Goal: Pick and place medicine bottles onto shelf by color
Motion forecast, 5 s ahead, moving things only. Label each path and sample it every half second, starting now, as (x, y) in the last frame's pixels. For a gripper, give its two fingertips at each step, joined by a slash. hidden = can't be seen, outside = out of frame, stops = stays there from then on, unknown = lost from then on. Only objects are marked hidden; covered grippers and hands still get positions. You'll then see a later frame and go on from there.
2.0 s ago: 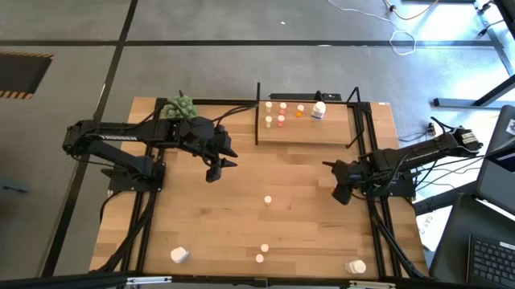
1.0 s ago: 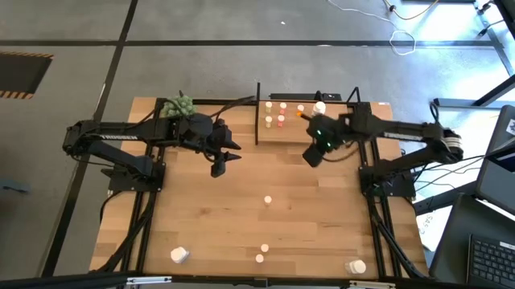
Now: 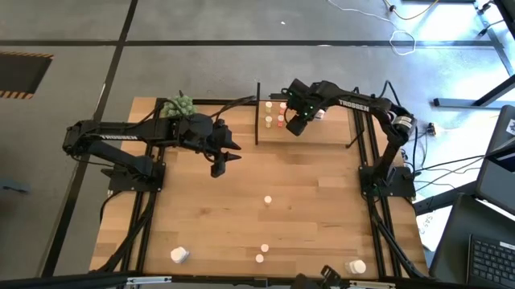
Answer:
robot's right gripper: (298, 124)/(301, 120) (297, 123)/(300, 119) (298, 122)/(302, 119) (297, 123)/(301, 119) (298, 124)/(301, 120) (298, 125)/(301, 122) (297, 127)/(301, 122) (296, 127)/(301, 121) (299, 119)/(305, 113) (307, 128)/(308, 118) (329, 160)/(327, 149)

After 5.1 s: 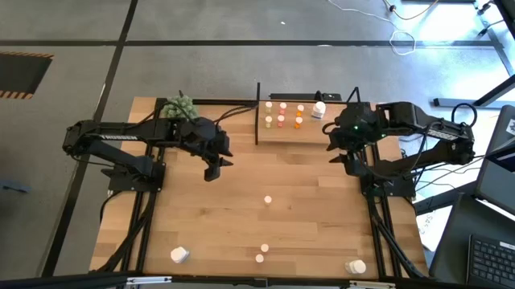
robot's left gripper: (234, 157)/(234, 164) (208, 180)/(211, 187) (210, 175)/(212, 182) (217, 168)/(219, 175) (231, 156)/(233, 163) (232, 146)/(234, 153) (239, 165)/(238, 173) (244, 168)/(242, 176) stops
robot's right gripper: (329, 162)/(327, 151) (329, 164)/(326, 153) (336, 177)/(334, 166) (345, 203)/(342, 192) (359, 210)/(355, 200) (368, 220)/(363, 210) (366, 226)/(361, 215) (376, 226)/(367, 216) (373, 226)/(364, 216) (385, 246)/(374, 236) (375, 258)/(367, 246)

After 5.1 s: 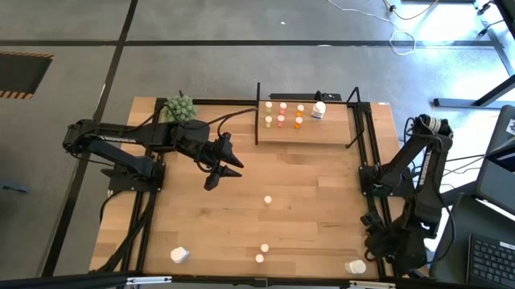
robot's right gripper: (374, 260)/(366, 248) (369, 271)/(364, 259) (365, 269)/(361, 257) (359, 267)/(355, 255) (360, 270)/(355, 258) (361, 272)/(355, 257) (367, 276)/(359, 257) (368, 277)/(358, 258) (363, 277)/(355, 258) (359, 274)/(354, 262) (354, 271)/(350, 259)

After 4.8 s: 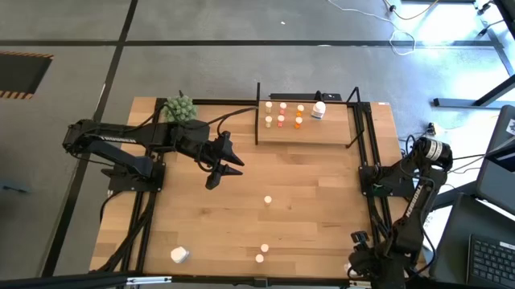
large white medicine bottle: (354, 267) (342, 244) (328, 197) (321, 158) (317, 138) (317, 124) stops
robot's left gripper: (244, 165)/(243, 173) (244, 165)/(243, 173) (244, 165)/(243, 173) (244, 165)/(243, 172) (245, 156)/(245, 164) (245, 152)/(245, 160) (244, 136)/(246, 143) stops
robot's right gripper: (358, 274)/(353, 262) (347, 255)/(344, 244) (332, 205)/(331, 194) (320, 158)/(319, 148) (313, 132)/(315, 124) (313, 127)/(316, 119) stops

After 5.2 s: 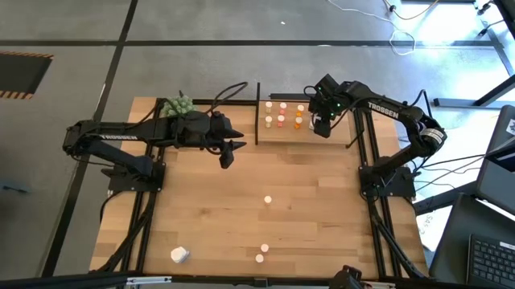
robot's left gripper: (244, 135)/(247, 143) (244, 135)/(247, 143) (244, 135)/(247, 143) (244, 135)/(247, 143) (244, 135)/(247, 143) (244, 135)/(247, 143) (244, 135)/(247, 143) (244, 135)/(247, 143) (244, 135)/(247, 143) (245, 135)/(247, 143) (253, 169)/(254, 177)
robot's right gripper: (315, 127)/(317, 118) (315, 128)/(318, 117) (314, 118)/(318, 107) (312, 132)/(317, 122) (311, 136)/(316, 125) (311, 126)/(318, 115) (317, 124)/(324, 113) (320, 139)/(323, 124) (317, 163)/(311, 147) (312, 166)/(307, 151) (310, 159)/(307, 143)

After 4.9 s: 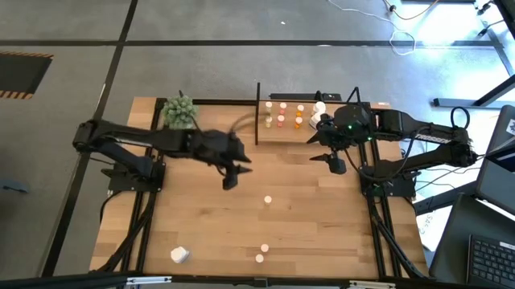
robot's left gripper: (252, 162)/(252, 169) (263, 194)/(262, 201) (268, 194)/(267, 202) stops

